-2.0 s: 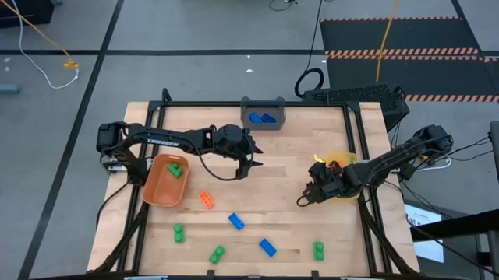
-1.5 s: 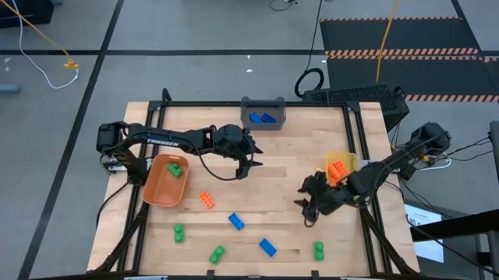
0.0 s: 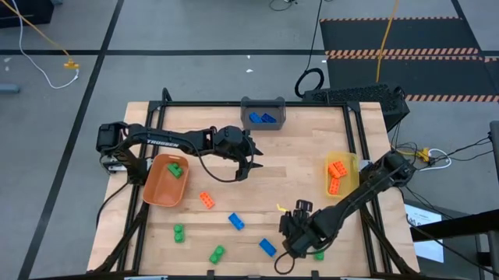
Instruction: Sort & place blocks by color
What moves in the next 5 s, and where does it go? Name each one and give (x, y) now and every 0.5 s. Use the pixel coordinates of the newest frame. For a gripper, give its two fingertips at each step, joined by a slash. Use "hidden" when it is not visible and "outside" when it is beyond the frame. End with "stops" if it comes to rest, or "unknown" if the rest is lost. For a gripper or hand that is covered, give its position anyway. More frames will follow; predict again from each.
green block: (318, 250) hidden hidden hidden (318, 250) (318, 248) (318, 244) (313, 235) (307, 226) (298, 206) (281, 192)
robot's left gripper: (263, 155)/(262, 166) (263, 155)/(262, 166) (262, 156)/(262, 166) (262, 157)/(261, 167) (262, 156)/(261, 167) (262, 157)/(262, 168) (262, 157)/(262, 168) (262, 157)/(262, 167) (262, 157)/(262, 167) (266, 162)/(264, 173) (269, 176)/(266, 187)
robot's right gripper: (291, 234)/(293, 222) (303, 244)/(306, 232) (312, 250)/(321, 243) (312, 253)/(322, 249) (318, 256)/(330, 250) (318, 256)/(333, 248) (317, 257)/(331, 251) (316, 250)/(327, 244) (316, 246)/(321, 242) (299, 212)/(302, 207) (277, 196)/(279, 190)

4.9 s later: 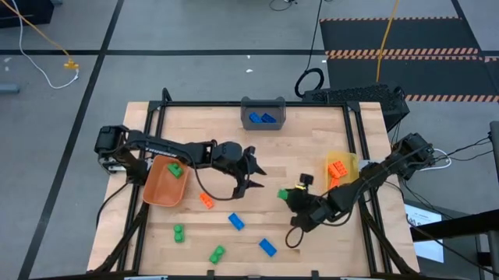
green block: (285, 194) (269, 182) (268, 182) (267, 181) (258, 176) (243, 167) (228, 159) hidden hidden hidden hidden
robot's left gripper: (266, 175)/(264, 186) (270, 174)/(268, 186) (268, 175)/(266, 187) (269, 170)/(267, 186) (269, 175)/(268, 183) (263, 168)/(262, 176) (235, 153)/(237, 160) (194, 151)/(198, 157) (170, 166)/(174, 172) (160, 166)/(171, 178) (166, 152)/(176, 165)
robot's right gripper: (284, 198)/(286, 192) (266, 184)/(268, 178) (265, 185)/(267, 178) (263, 183)/(265, 177) (263, 183)/(265, 176) (263, 184)/(267, 172) (265, 182)/(270, 171) (264, 176)/(269, 164) stops

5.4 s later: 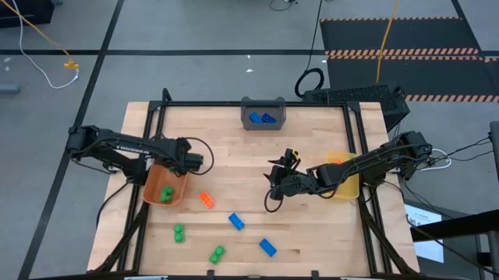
robot's left gripper: (165, 147)/(173, 157) (160, 147)/(168, 156) (171, 140)/(179, 149) (203, 156)/(208, 167) (220, 182)/(221, 194) (211, 192)/(210, 205) (207, 190)/(207, 202) (192, 178)/(193, 190) (185, 173)/(188, 184) (193, 172)/(195, 184) (183, 198)/(187, 210)
robot's right gripper: (263, 172)/(268, 161) (263, 173)/(268, 162) (263, 174)/(268, 163) (263, 174)/(268, 163) (263, 180)/(266, 169) (260, 181)/(264, 170) (258, 184)/(261, 172) stops

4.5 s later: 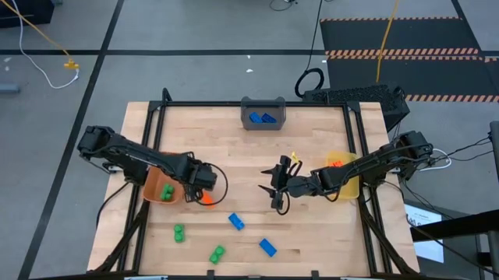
robot's left gripper: (193, 172)/(195, 184) (183, 198)/(187, 210) (172, 220)/(181, 228) (174, 236)/(184, 242) (169, 230)/(180, 237) (172, 230)/(180, 237) (178, 233)/(182, 237) (179, 221)/(185, 230) (180, 218)/(195, 227) (184, 215)/(197, 224) (192, 217)/(198, 224)

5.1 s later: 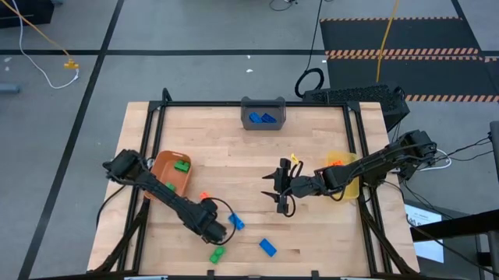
orange block: (207, 200) hidden (207, 200) (207, 200) (207, 200) (207, 200) hidden hidden hidden (231, 195) (239, 188)
robot's left gripper: (194, 218)/(199, 224) (187, 186)/(192, 192) (168, 171)/(173, 176) (164, 163)/(179, 175) (198, 175)/(202, 191) (202, 182)/(199, 196) (210, 180)/(203, 195) (218, 192)/(209, 206) (222, 192)/(214, 206) (224, 195)/(221, 202) (241, 187)/(240, 194)
robot's right gripper: (261, 191)/(262, 178) (261, 191)/(262, 178) (261, 192)/(262, 180) (261, 192)/(262, 180) (261, 192)/(263, 180) (265, 195)/(267, 183) (269, 200)/(270, 187) (269, 199)/(270, 187) (268, 198)/(269, 185) (267, 196)/(268, 183) (263, 197)/(262, 184)

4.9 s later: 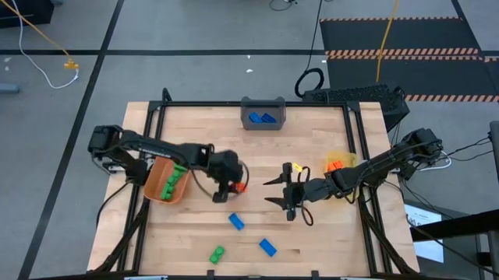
orange block: (238, 187) (242, 191) (245, 200) (260, 230) stops
robot's left gripper: (240, 187)/(238, 194) (243, 190)/(241, 196) (243, 190)/(241, 199) (238, 192)/(237, 196) (249, 181)/(248, 188) (261, 173)/(260, 183) (266, 176)/(266, 185) (262, 176)/(261, 185) (254, 191)/(252, 200) (230, 210)/(227, 218) (236, 208)/(231, 223)
robot's right gripper: (264, 197)/(264, 184) (254, 198)/(252, 186) (245, 199)/(243, 187) (250, 202)/(248, 190) (264, 201)/(264, 188) (265, 204)/(266, 192) (271, 203)/(272, 191) (277, 206)/(277, 194) (278, 216)/(278, 203) (281, 224)/(282, 211) (282, 227)/(282, 214)

